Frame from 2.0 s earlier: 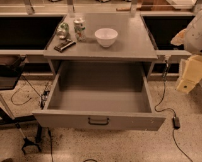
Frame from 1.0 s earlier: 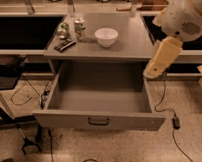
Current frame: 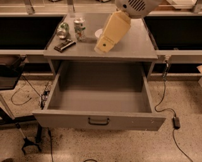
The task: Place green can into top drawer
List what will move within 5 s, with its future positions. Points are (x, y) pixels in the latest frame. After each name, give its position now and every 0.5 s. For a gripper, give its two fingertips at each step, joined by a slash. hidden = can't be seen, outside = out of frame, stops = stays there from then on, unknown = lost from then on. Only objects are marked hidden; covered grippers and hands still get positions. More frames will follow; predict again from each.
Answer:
robot gripper with yellow fingers: (99, 52)/(116, 4) (94, 46)/(110, 1) (82, 38)/(97, 1) (68, 29)/(81, 2) (63, 25)/(76, 3) (55, 26)/(68, 4) (44, 27)/(58, 6) (38, 28)/(52, 8) (39, 28)/(54, 8) (43, 32)/(60, 12) (48, 36)/(65, 15)

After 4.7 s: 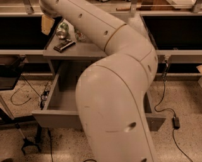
robot gripper with yellow fingers: (45, 34)/(62, 13) (49, 37)/(67, 16) (51, 38)/(70, 18) (51, 37)/(71, 18) (50, 39)/(70, 18) (48, 40)/(70, 18) (48, 41)/(72, 19) (48, 41)/(72, 19) (50, 41)/(73, 19) (51, 40)/(73, 19) (52, 40)/(73, 20)

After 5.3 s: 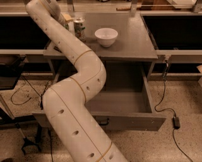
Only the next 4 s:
green soda can: (63, 30) (64, 30) (64, 30) (64, 30) (63, 30) (69, 26) (84, 16) (87, 15) (87, 14)
robot gripper with yellow fingers: (52, 40)/(73, 20) (56, 37)/(69, 25) (54, 40)/(70, 24) (51, 42)/(71, 23) (51, 43)/(67, 26) (56, 39)/(62, 33) (58, 37)/(61, 34) (56, 39)/(65, 32) (51, 43)/(71, 26)

